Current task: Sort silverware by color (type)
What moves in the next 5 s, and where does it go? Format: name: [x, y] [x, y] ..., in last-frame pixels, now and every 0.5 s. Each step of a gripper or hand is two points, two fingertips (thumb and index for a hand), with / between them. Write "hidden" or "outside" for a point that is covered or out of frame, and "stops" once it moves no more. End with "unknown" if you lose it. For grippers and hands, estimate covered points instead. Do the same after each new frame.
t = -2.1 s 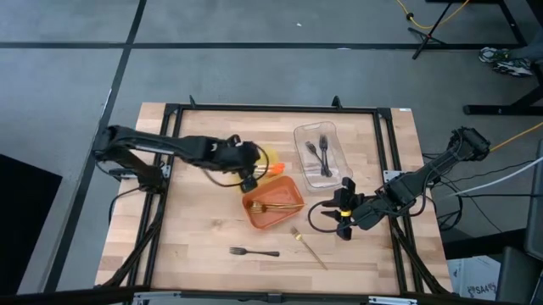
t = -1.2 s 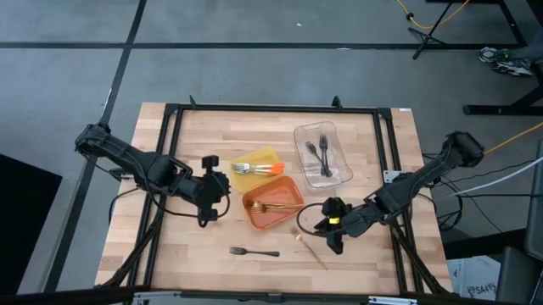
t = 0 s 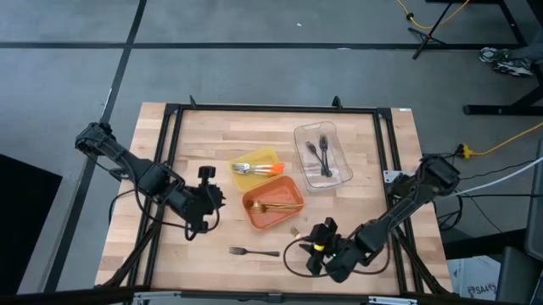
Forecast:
human hand: outside outside outside outside outside outside outside outside [96, 41]/[103, 46] [77, 81]/[87, 87] outside

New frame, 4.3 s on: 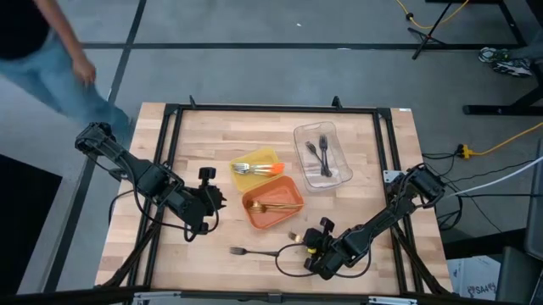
robot's left gripper: [227, 201]/[226, 205] [227, 201]/[226, 205] [227, 201]/[226, 205] [227, 201]/[226, 205] [227, 200]/[226, 204] [210, 173]/[210, 177] [199, 160]/[199, 164] [204, 169]/[204, 173] [203, 168]/[203, 172] [209, 164]/[210, 168] [215, 162]/[215, 166]
robot's right gripper: [304, 241]/[304, 241] [303, 243]/[303, 243] [293, 252]/[293, 252] [276, 222]/[276, 222] [269, 199]/[269, 199] [264, 202]/[264, 202] stops

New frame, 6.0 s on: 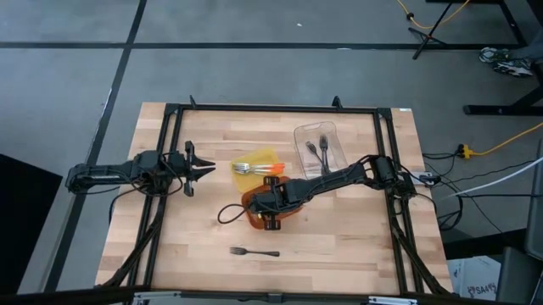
robot's right gripper: [263, 206]/[263, 201] [263, 206]/[263, 201] [256, 203]/[256, 199] [247, 213]/[247, 208] [247, 238]/[246, 233] [249, 245]/[250, 240] [254, 252]/[255, 247] [255, 252]/[255, 247] [257, 251]/[258, 246] [251, 252]/[252, 248] [251, 252]/[252, 248]

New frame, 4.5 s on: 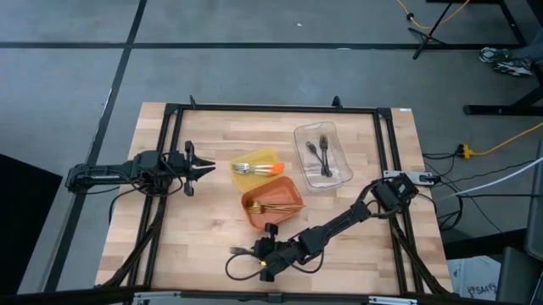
black fork: [254, 252] [254, 252] [254, 252] [254, 251] [253, 249] [251, 244] [253, 236] [275, 211] hidden hidden [320, 158]
robot's right gripper: [251, 252]/[252, 248] [251, 252]/[252, 248] [252, 251]/[252, 248] [252, 248]/[252, 248] [250, 247]/[250, 247] [247, 243]/[247, 243] [247, 238]/[247, 238] [261, 213]/[261, 213] [292, 166]/[292, 166] [315, 146]/[315, 146] [315, 153]/[315, 153]

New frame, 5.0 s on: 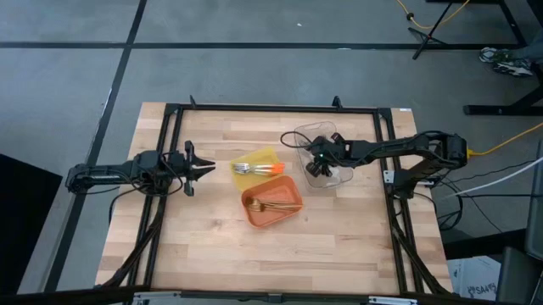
robot's right gripper: [315, 153]/[315, 153] [321, 152]/[321, 152] [321, 152]/[322, 152] [321, 153]/[323, 151] [303, 152]/[304, 152] [287, 140]/[287, 139] [289, 149]/[289, 149] [307, 176]/[307, 176] [324, 176]/[324, 176] [336, 178]/[336, 178] [341, 180]/[341, 180]

